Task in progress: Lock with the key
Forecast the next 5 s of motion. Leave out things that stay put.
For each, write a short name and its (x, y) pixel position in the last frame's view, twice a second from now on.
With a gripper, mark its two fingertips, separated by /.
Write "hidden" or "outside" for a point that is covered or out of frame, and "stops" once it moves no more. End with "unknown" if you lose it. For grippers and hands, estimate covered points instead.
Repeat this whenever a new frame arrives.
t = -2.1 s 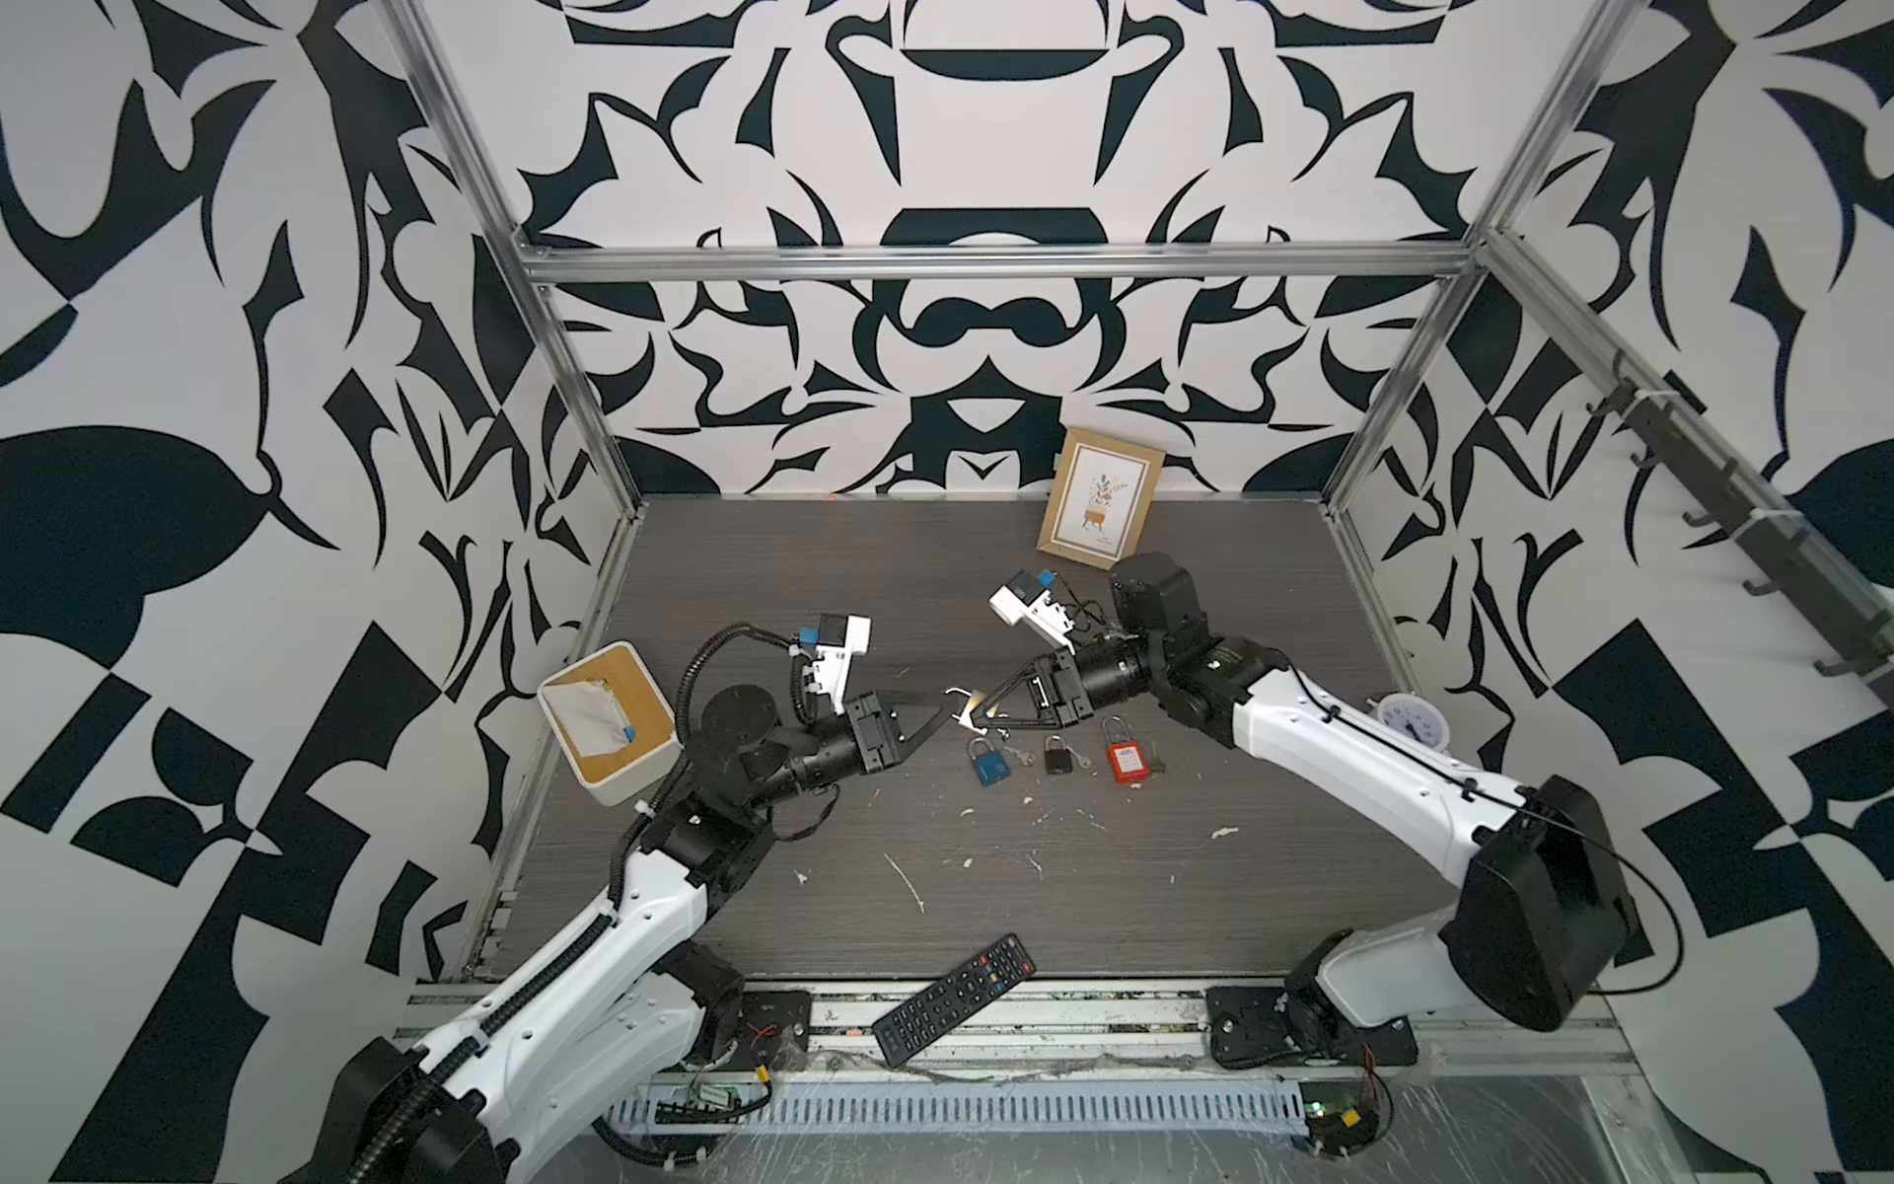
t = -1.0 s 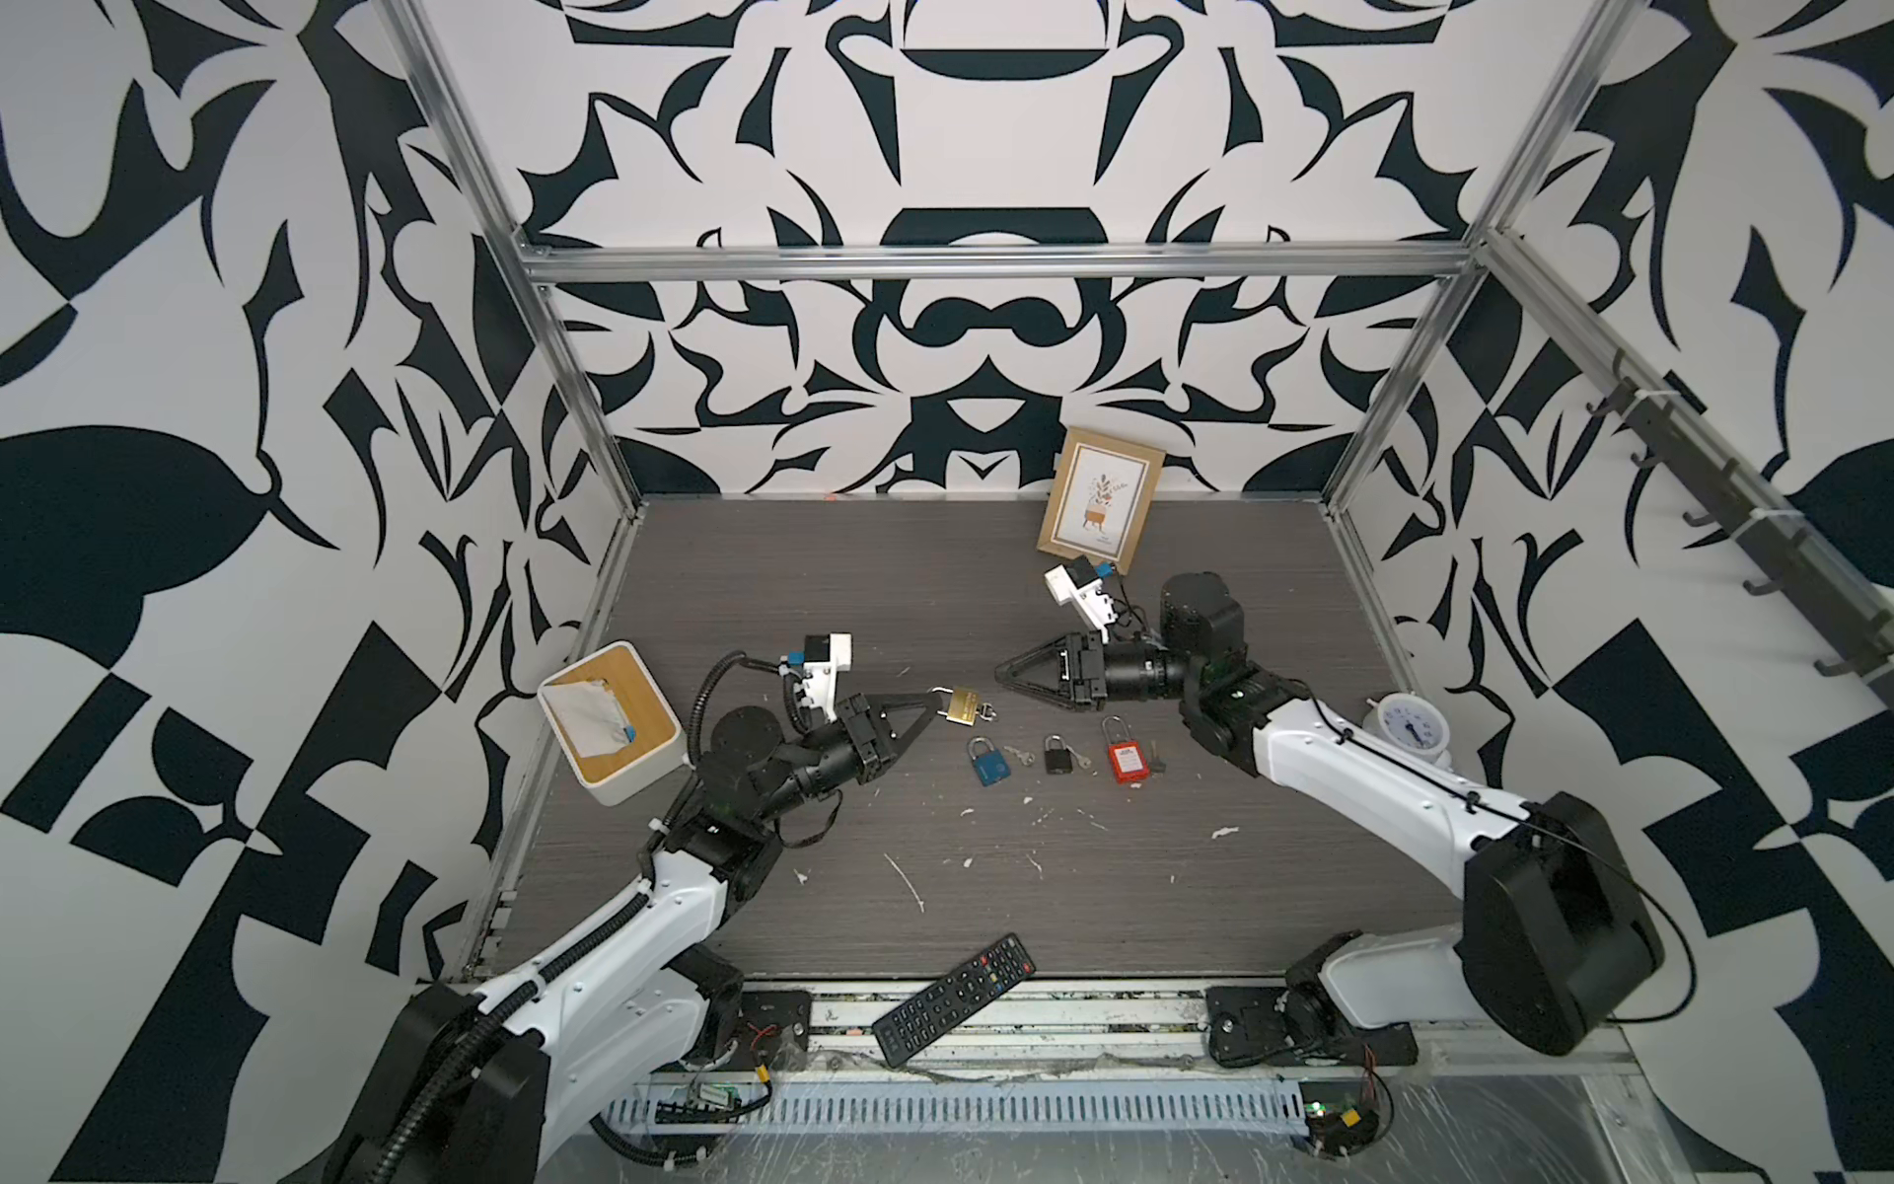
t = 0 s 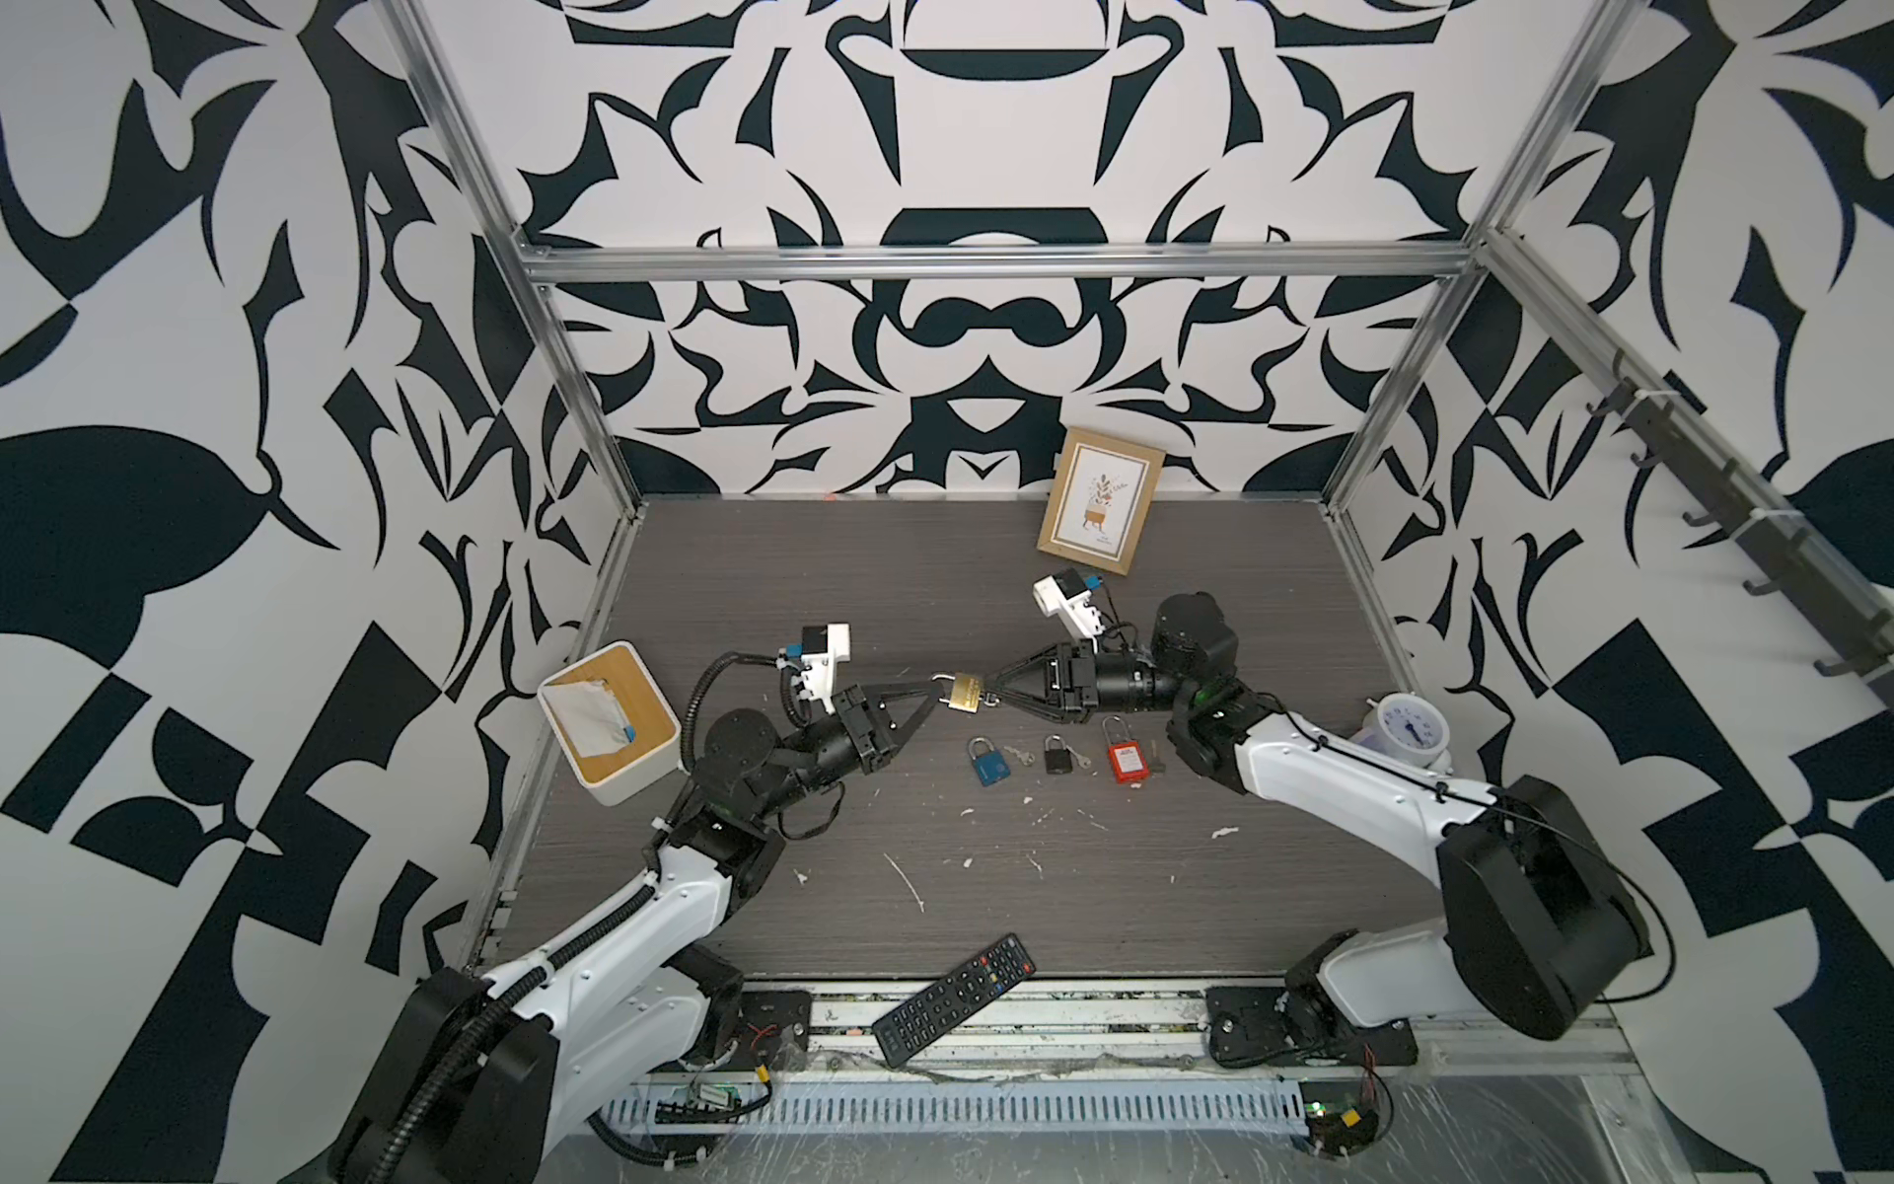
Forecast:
brass padlock: (962, 690) (956, 684) (959, 687) (958, 687) (955, 687) (951, 688) (950, 694) (950, 700) (906, 676) (897, 689) (897, 703)
small silver key: (988, 699) (983, 693) (983, 696) (983, 695) (982, 694) (978, 695) (978, 698) (988, 714) (986, 733) (950, 783) (954, 777)
robot's left gripper: (940, 688)/(940, 687) (936, 683)/(936, 681) (938, 685)/(938, 683) (938, 685)/(938, 683) (936, 685)/(937, 683) (927, 686)/(928, 685) (927, 699)/(927, 698) (924, 688)/(925, 686) (888, 676)/(889, 675) (880, 696)/(882, 694) (880, 704)/(882, 702)
robot's right gripper: (987, 683)/(987, 688) (984, 696)/(985, 699) (984, 699)/(985, 700) (984, 694)/(984, 696) (983, 693)/(983, 693) (982, 688)/(982, 688) (988, 698)/(988, 698) (1020, 697)/(1020, 697) (995, 722)/(995, 722) (955, 779)/(955, 779) (952, 768)/(960, 775)

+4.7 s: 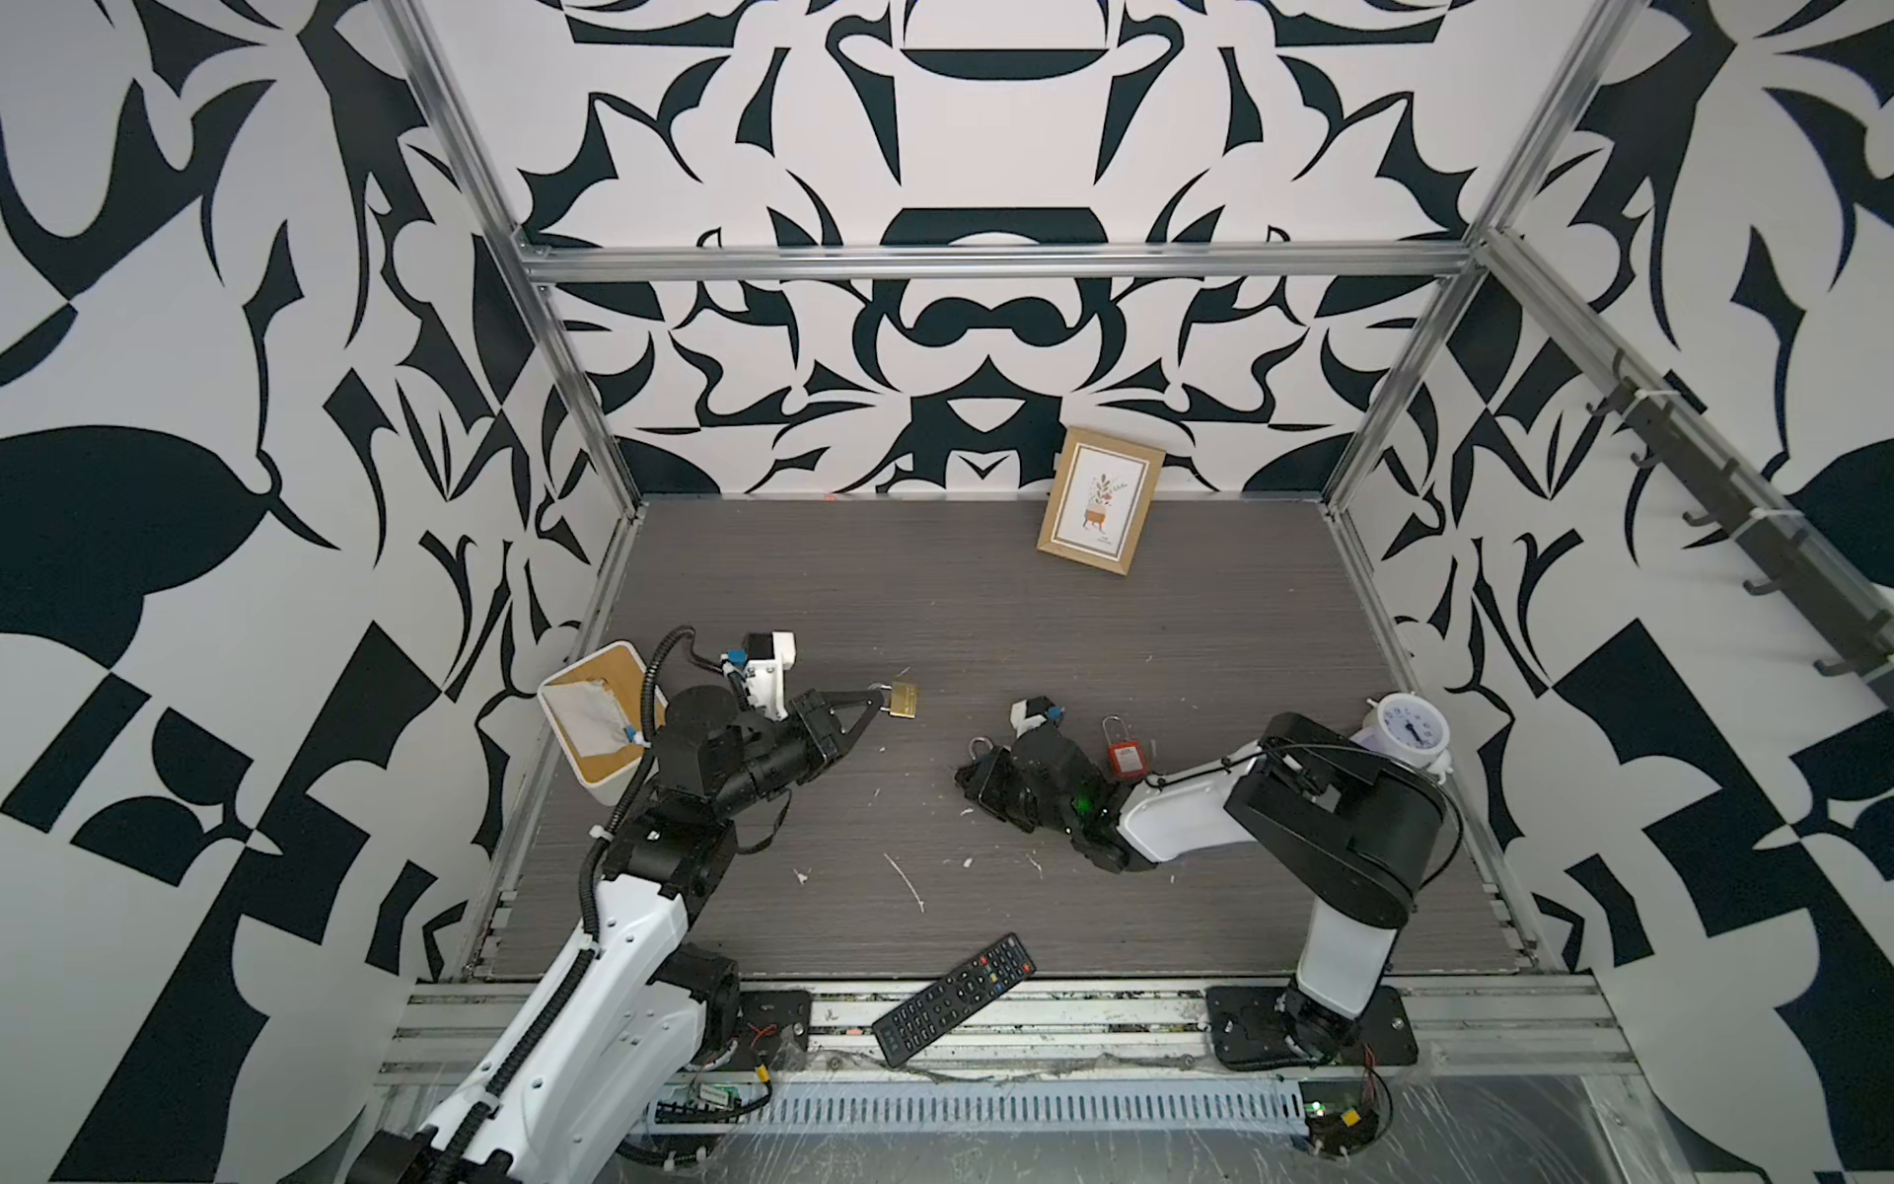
brass padlock: (897, 699) (897, 706) (905, 718) (937, 736) (946, 738) (947, 735) (947, 732) (940, 741) (912, 760) (906, 773) (903, 788)
robot's left gripper: (880, 700)/(881, 698) (880, 704)/(882, 702) (884, 714)/(886, 713) (923, 736)/(924, 735) (929, 730)/(930, 729) (930, 728)/(931, 727) (931, 724)/(932, 723) (896, 730)/(924, 708) (810, 735)/(864, 706) (816, 749)/(869, 720) (821, 750)/(873, 719)
robot's right gripper: (959, 776)/(959, 776) (952, 760)/(970, 774) (960, 740)/(981, 752) (989, 694)/(998, 705) (958, 719)/(964, 729) (964, 710)/(966, 719) (943, 739)/(943, 740) (944, 742)/(945, 743) (899, 768)/(902, 770) (894, 771)/(905, 781) (894, 777)/(914, 795)

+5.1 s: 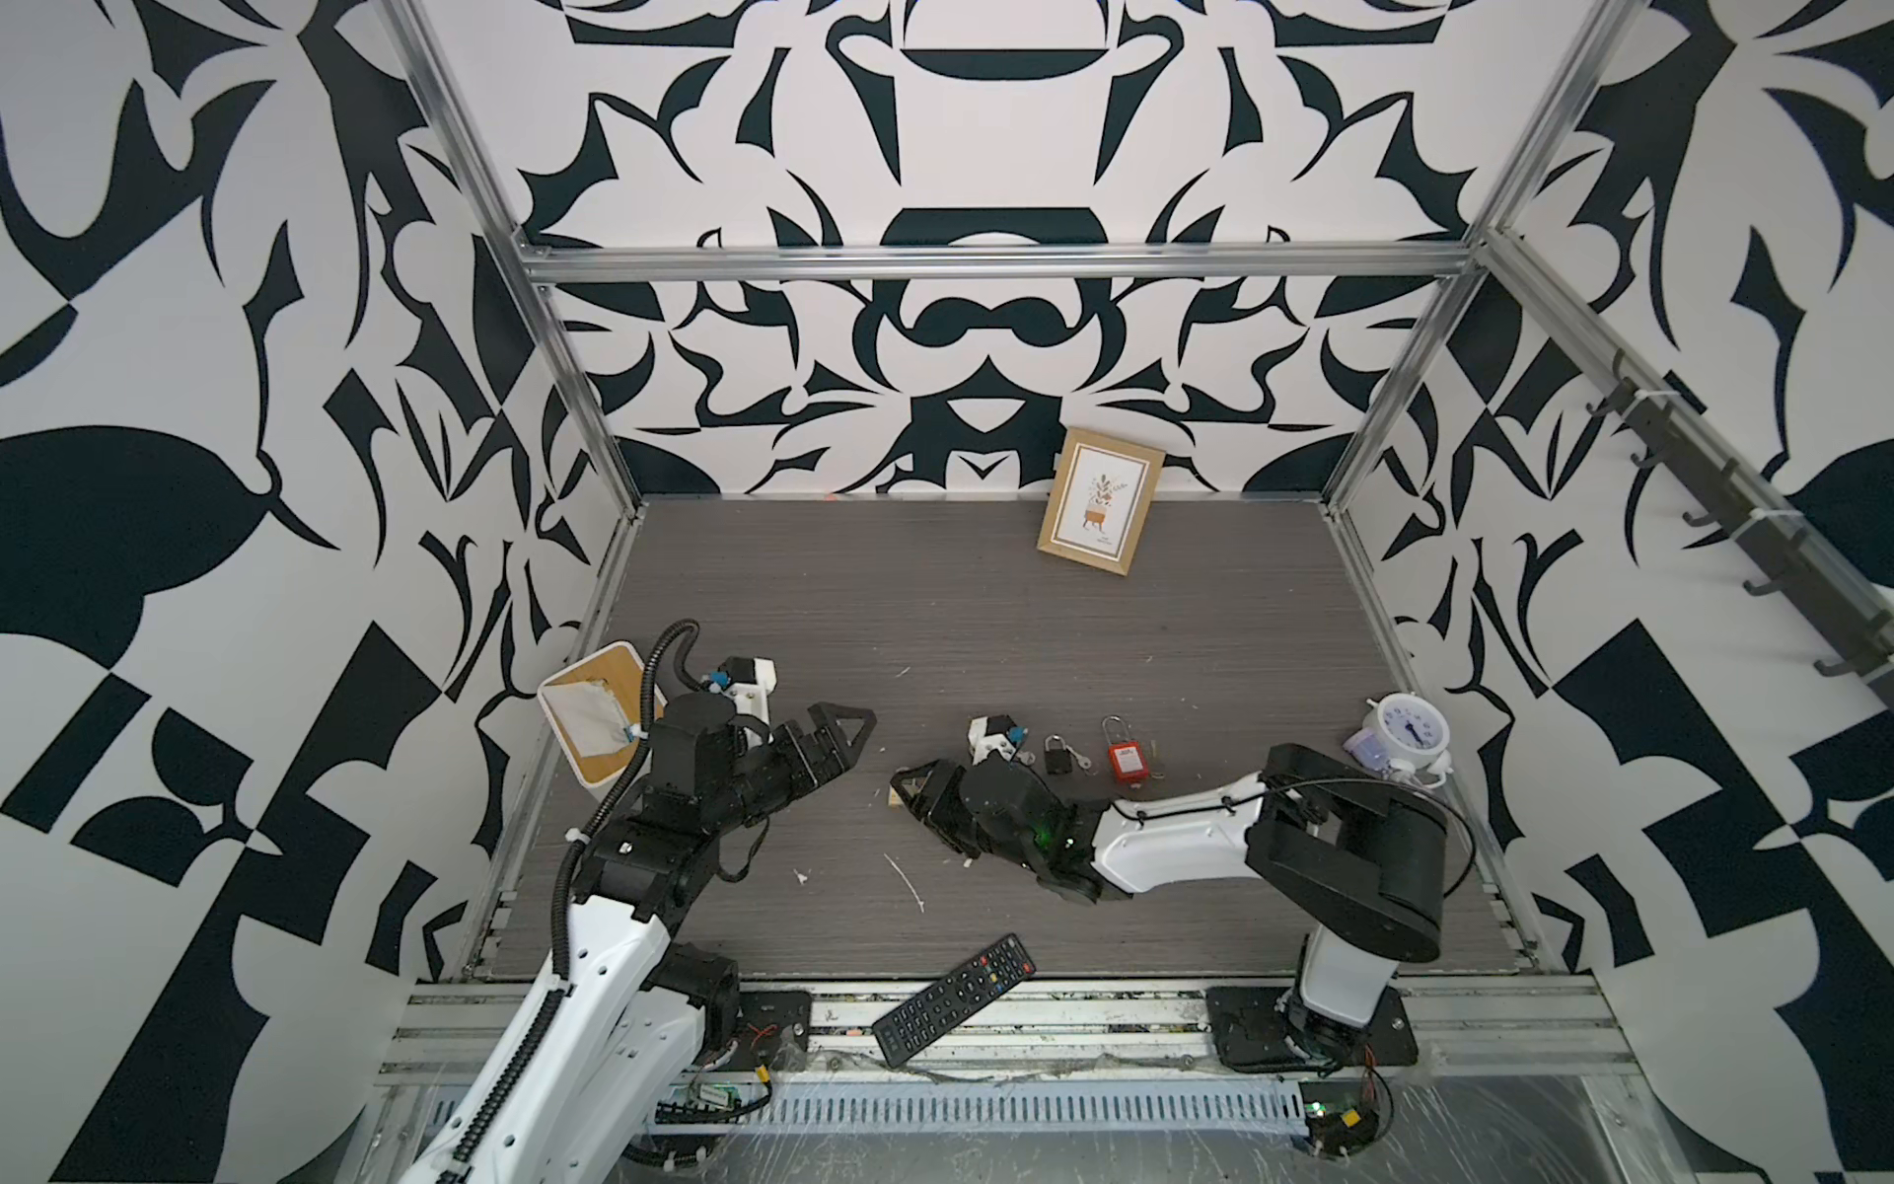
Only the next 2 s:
robot's left gripper: (823, 750)/(874, 718) (778, 722)/(838, 690) (689, 686)/(772, 669) stops
robot's right gripper: (897, 779)/(916, 798) (991, 731)/(1021, 745) (1141, 664)/(1220, 669) (1221, 644)/(1310, 646) (1215, 698)/(1290, 704)

